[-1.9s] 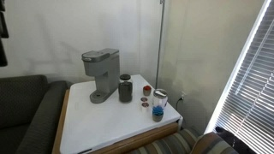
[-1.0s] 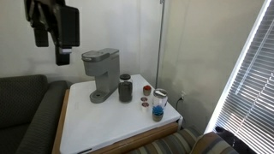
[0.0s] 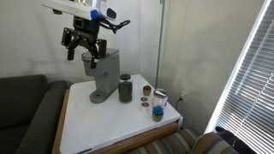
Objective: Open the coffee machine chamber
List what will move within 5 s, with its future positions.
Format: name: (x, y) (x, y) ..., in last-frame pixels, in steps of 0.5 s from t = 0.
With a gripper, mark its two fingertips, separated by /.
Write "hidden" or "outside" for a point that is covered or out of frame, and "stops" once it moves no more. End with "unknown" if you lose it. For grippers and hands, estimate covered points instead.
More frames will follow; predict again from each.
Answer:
gripper: (93, 68)/(72, 61) (100, 66)/(83, 60) (102, 67)/(86, 61) (98, 67)/(83, 63) (94, 71)/(81, 67) (91, 71)/(86, 69) (89, 67)/(89, 67) (88, 66)/(88, 66) (90, 66)/(89, 65) (91, 60)/(91, 60) (92, 56)/(92, 56)

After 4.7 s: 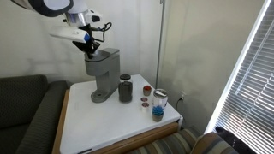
gripper: (91, 57)/(91, 57) (92, 55)/(92, 55) (93, 53)/(93, 53) (94, 49)/(94, 49) (96, 41)/(96, 41) (103, 44)/(103, 44) (92, 57)/(92, 57) (87, 55)/(87, 55) stops

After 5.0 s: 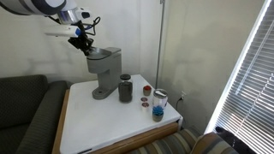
coffee machine lid with handle: (98, 53) (99, 52) (99, 52) (100, 50) (101, 48) (102, 47) (102, 46) (103, 45) (105, 44) stops
gripper: (88, 54)/(87, 54) (88, 52)/(88, 52) (89, 48)/(89, 48) (93, 45)/(93, 45) (96, 42)/(96, 42) (98, 39)/(98, 39) (100, 36)/(100, 36) (102, 35)/(102, 35) (104, 34)/(104, 34) (106, 32)/(106, 32) (107, 32)/(107, 32)

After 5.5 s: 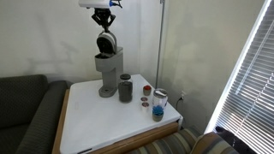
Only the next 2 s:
gripper: (108, 32)/(107, 32) (108, 33)/(107, 33) (106, 37)/(106, 37) (101, 42)/(101, 42) (96, 39)/(88, 39)

